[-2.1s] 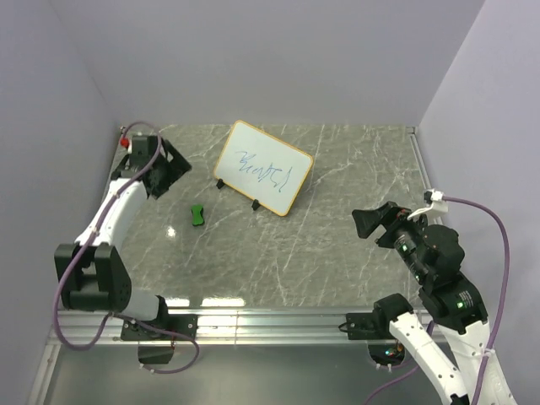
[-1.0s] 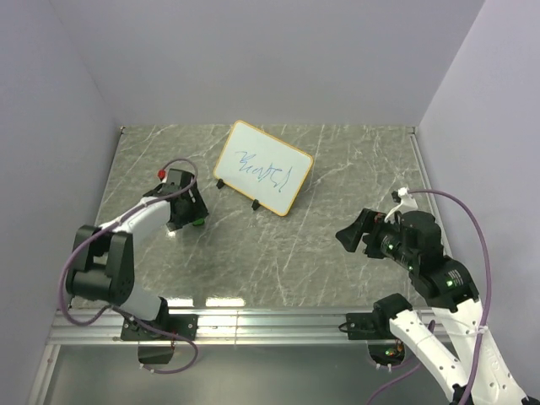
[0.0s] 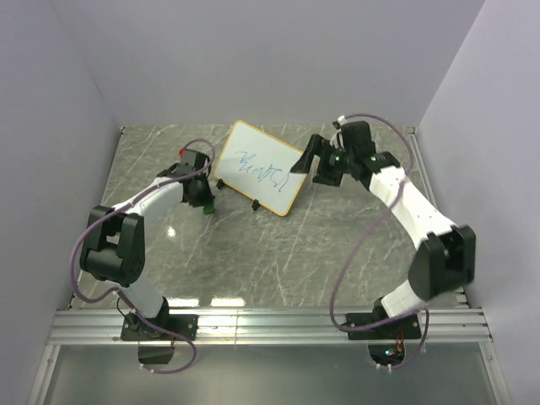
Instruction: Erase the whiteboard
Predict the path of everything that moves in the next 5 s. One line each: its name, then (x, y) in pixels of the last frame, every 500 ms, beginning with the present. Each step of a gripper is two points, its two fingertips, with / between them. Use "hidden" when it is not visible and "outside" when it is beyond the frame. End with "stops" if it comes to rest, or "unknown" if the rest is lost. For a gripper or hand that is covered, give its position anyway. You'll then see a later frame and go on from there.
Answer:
yellow-framed whiteboard: (262, 168) (262, 168) (261, 168) (260, 167) (258, 167) (257, 164) (257, 161) stops
green eraser: (208, 204) (241, 171) (255, 174) (268, 181) (280, 189) (271, 184) (262, 178) (264, 182) (252, 186) (259, 178) (279, 162)
robot's left gripper: (207, 203)/(211, 202) (240, 166)/(245, 165) (251, 171)/(256, 170) (286, 175)/(290, 174) (278, 188)/(283, 187) (248, 180)/(252, 178) (254, 176)/(258, 175) (269, 181)/(273, 179) (247, 189)/(250, 187) (268, 171)/(271, 169) (279, 162)/(282, 160)
robot's right gripper: (294, 170)/(314, 179) (302, 142)/(320, 150) (294, 155)/(301, 159) (293, 162)/(296, 163) (294, 165)/(296, 166) (290, 165)/(291, 166) (287, 164)/(289, 164) (286, 162)/(287, 163) (283, 162)/(285, 163) (285, 164)/(286, 165) (287, 166)/(288, 167)

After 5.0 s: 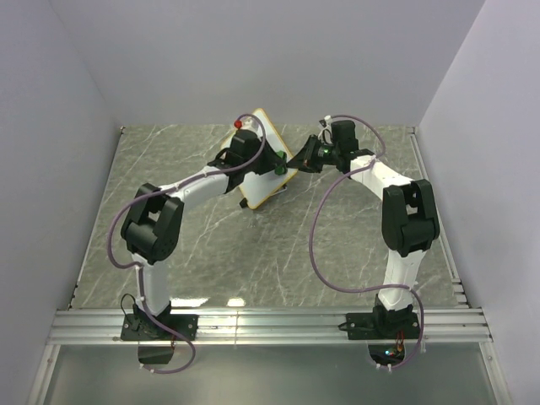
yellow-framed whiteboard: (258, 159) (262, 159) (265, 159) (266, 159) (267, 159) (267, 159) (268, 159) (269, 162) (268, 167) (264, 171) (263, 171)
green eraser: (280, 163) (265, 161) (256, 161) (277, 156) (249, 149) (256, 151) (268, 146) (259, 147) (263, 149) (269, 147) (257, 148)
robot's left gripper: (280, 164)/(284, 162) (248, 161)/(251, 159) (256, 163)/(260, 162) (283, 160)/(286, 159) (243, 154)/(246, 152) (258, 153)/(261, 152) (272, 146)/(275, 144) (256, 149)/(259, 148) (264, 150)/(267, 149) (272, 148)/(275, 147) (251, 151)/(255, 149)
robot's right gripper: (287, 166)/(288, 167) (286, 172)/(287, 172) (286, 173)/(287, 173) (287, 174)/(288, 174) (285, 176)/(286, 176) (285, 176)/(286, 177) (286, 181)/(287, 181) (287, 185)/(287, 185) (282, 196)/(282, 196) (278, 203)/(279, 204) (278, 205)/(278, 206)

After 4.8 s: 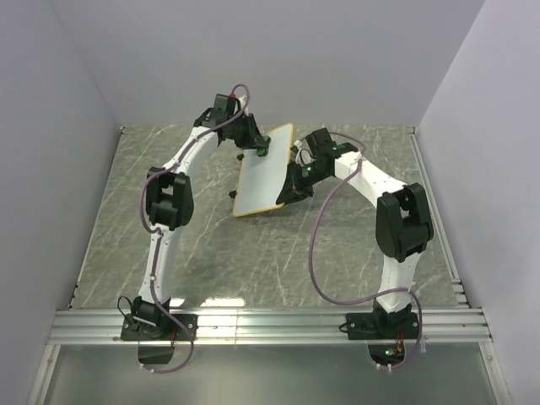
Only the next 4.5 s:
yellow-framed whiteboard: (263, 171) (263, 171) (263, 172) (252, 169) (247, 164) stops
green eraser: (263, 146) (245, 152) (271, 149) (257, 143) (199, 132) (176, 173) (175, 210) (182, 227) stops
robot's left gripper: (262, 147)/(266, 146) (247, 152)/(250, 151) (266, 151)/(270, 150) (269, 147)/(272, 146) (190, 126)/(193, 123) (174, 170)/(177, 167) (166, 220)/(177, 212) (156, 232)/(179, 214) (153, 191)/(178, 173) (134, 182)/(159, 161)
robot's right gripper: (278, 204)/(278, 205) (277, 205)/(278, 205) (276, 207)/(276, 207) (272, 204)/(273, 204) (258, 183)/(266, 186) (252, 164)/(265, 171) (265, 173)/(277, 179) (292, 199)/(305, 200) (322, 214)/(340, 214) (342, 226)/(360, 227)

